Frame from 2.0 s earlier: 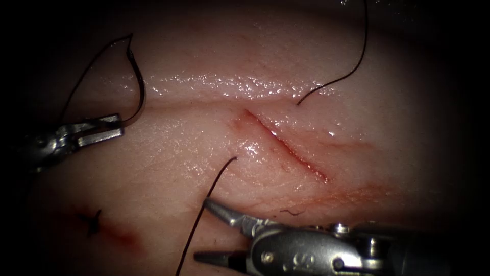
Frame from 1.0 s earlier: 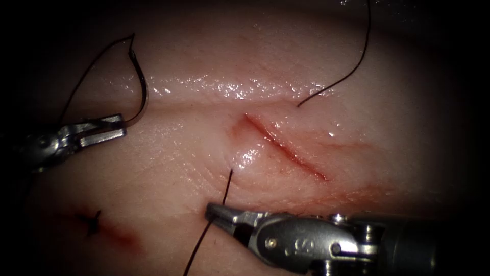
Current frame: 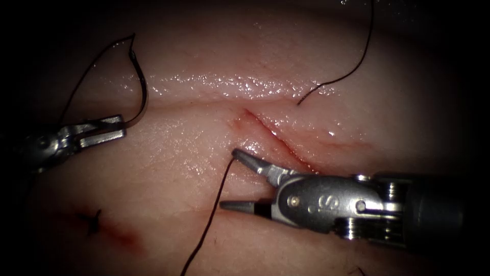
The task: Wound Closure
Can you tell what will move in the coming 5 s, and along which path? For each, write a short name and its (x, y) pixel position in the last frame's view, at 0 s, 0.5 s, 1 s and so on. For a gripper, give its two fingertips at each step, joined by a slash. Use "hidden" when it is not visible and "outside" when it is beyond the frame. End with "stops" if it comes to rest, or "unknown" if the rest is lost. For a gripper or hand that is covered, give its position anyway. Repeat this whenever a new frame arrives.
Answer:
curved suture needle: (144, 94) (145, 94) (145, 95) (146, 95) (146, 96) (146, 97) (146, 97) (150, 99) (156, 102) stops
black suture thread: (217, 202) (223, 205) (218, 206) (213, 206) (210, 208) (210, 209) (210, 210) (218, 207) (232, 200) (241, 195) (243, 195)
left gripper: (121, 118)/(125, 133) (122, 118)/(126, 133) (123, 119)/(126, 134) (123, 120)/(127, 136) (124, 121)/(127, 137) (124, 122)/(127, 137) (124, 122)/(127, 138) (128, 124)/(131, 139) (134, 126)/(137, 141) stops
right gripper: (234, 153)/(220, 205) (235, 154)/(233, 162) (235, 144)/(228, 169) (234, 134)/(223, 175) (234, 128)/(220, 179) outside outside outside outside (345, 123)/(329, 170) (328, 103)/(316, 134)

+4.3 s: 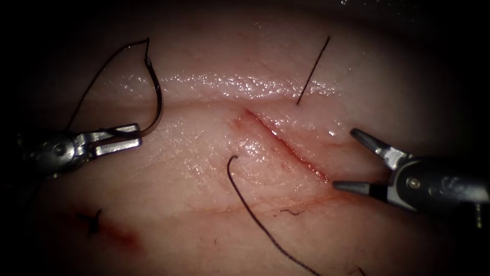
curved suture needle: (159, 104) (158, 104) (157, 104) (156, 104) (171, 90) (176, 74) (178, 57) (178, 57) (178, 61) stops
black suture thread: (240, 195) (242, 195) (244, 194) (247, 194) (234, 193) (238, 193) (248, 192) (252, 192) stops
left gripper: (138, 127)/(141, 142) (137, 128)/(140, 142) (136, 128)/(139, 142) (135, 128)/(138, 143) (151, 111)/(154, 126) (158, 94)/(162, 107) (164, 75)/(168, 88) (121, 59)/(138, 114) (172, 105)/(182, 167) (253, 166)/(251, 218) (311, 203)/(303, 241)
right gripper: (351, 131)/(334, 185) (335, 111)/(321, 148) (318, 91)/(309, 112) (301, 71)/(296, 76) (311, 60)/(307, 66) (319, 53)/(308, 66) (326, 47)/(307, 68) (336, 54)/(315, 78) (360, 55)/(337, 83) (385, 54)/(362, 86) (390, 54)/(367, 89)

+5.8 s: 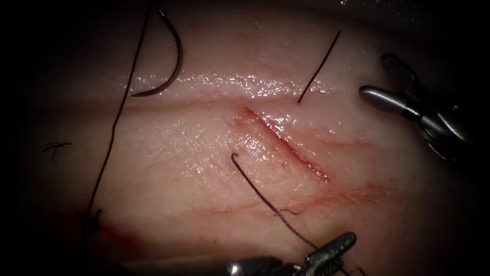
black suture thread: (255, 192) (234, 192) (214, 192) (197, 192) (189, 191) (194, 191) (199, 190) (220, 177) (241, 163) (263, 150) (251, 150)
left gripper: (354, 237)/(342, 264) (315, 235)/(307, 254) (277, 233)/(272, 244) (252, 229)/(247, 238) (237, 225)/(230, 238) (236, 222)/(223, 242) (234, 219)/(216, 247) (262, 221)/(247, 244) (290, 223)/(278, 242) (318, 225)/(309, 239) (305, 231)/(301, 238)
right gripper: (382, 57)/(360, 90) (340, 78)/(324, 123) (299, 98)/(288, 156) (245, 109)/(243, 171) (204, 120)/(208, 173) (189, 131)/(191, 164) (173, 143)/(175, 154) (190, 113)/(191, 123) (207, 83)/(207, 93) (224, 54)/(224, 62) (227, 57)/(227, 66)

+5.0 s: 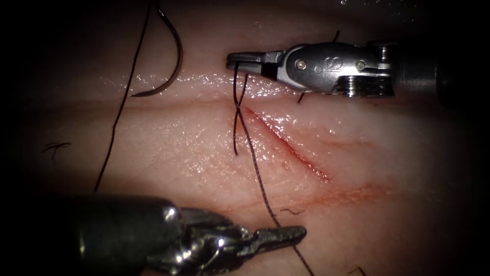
black suture thread: (251, 150) (167, 157) (117, 162) (109, 165) (108, 168) (124, 146) (175, 123) (208, 136) (208, 158) (205, 158) (202, 133)
left gripper: (305, 231)/(301, 238) (198, 211)/(195, 220) (134, 175)/(132, 185) (124, 160)/(122, 171) (122, 162)/(120, 173) (137, 135)/(136, 145) (182, 112)/(181, 120) (218, 123)/(216, 132) (221, 148)/(217, 157) (219, 147)/(216, 158) (215, 117)/(212, 129)
right gripper: (227, 57)/(227, 66) (246, 87)/(246, 95) (253, 98)/(251, 136) (252, 80)/(250, 122) (252, 55)/(251, 73) (214, 69)/(212, 77) (204, 72)/(202, 81) (175, 76)/(172, 86) (181, 46)/(167, 99) (194, 57)/(183, 106) (201, 74)/(193, 121)

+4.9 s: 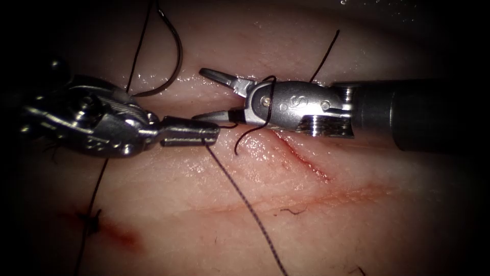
black suture thread: (204, 141) (196, 113) (195, 107) (199, 107) (204, 107) (191, 118) (203, 138) (223, 140) (257, 127) (283, 116) (294, 111)
left gripper: (219, 129)/(216, 140) (202, 73)/(200, 85) (197, 45)/(195, 56) (202, 45)/(200, 56) (207, 46)/(205, 55) (199, 88)/(197, 97) (215, 124)/(212, 133) (236, 127)/(234, 138) (266, 114)/(264, 124) (288, 101)/(286, 110) (295, 91)/(293, 100)
right gripper: (200, 71)/(192, 118) (199, 85)/(195, 134) (192, 100)/(193, 147) (187, 114)/(192, 156) (183, 127)/(191, 164) (204, 104)/(206, 131) (224, 79)/(215, 112) (256, 79)/(244, 97) (292, 79)/(274, 90) (312, 74)/(289, 85) (320, 67)/(294, 79)

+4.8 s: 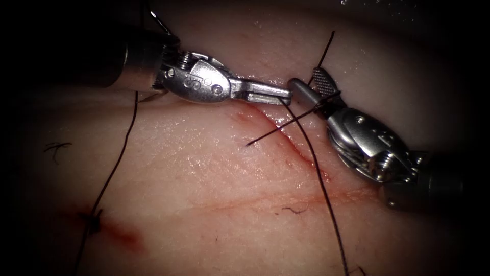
black suture thread: (289, 112) (302, 109) (301, 109) (295, 110) (270, 114) (269, 111) (263, 111) (257, 115) (254, 117) stops
left gripper: (291, 93)/(289, 102) (302, 88)/(299, 97) (301, 88)/(299, 97) (293, 87)/(292, 96) (265, 72)/(263, 82) (265, 26)/(263, 34) outside outside outside outside outside
right gripper: (317, 70)/(291, 81) (324, 64)/(299, 75) (318, 56)/(303, 63) (309, 55)/(302, 58) (285, 81)/(278, 85) (261, 108)/(253, 113) (247, 130)/(240, 134) (241, 143)/(234, 147) (233, 149)/(225, 153) (230, 151)/(223, 155) (228, 150)/(221, 153)

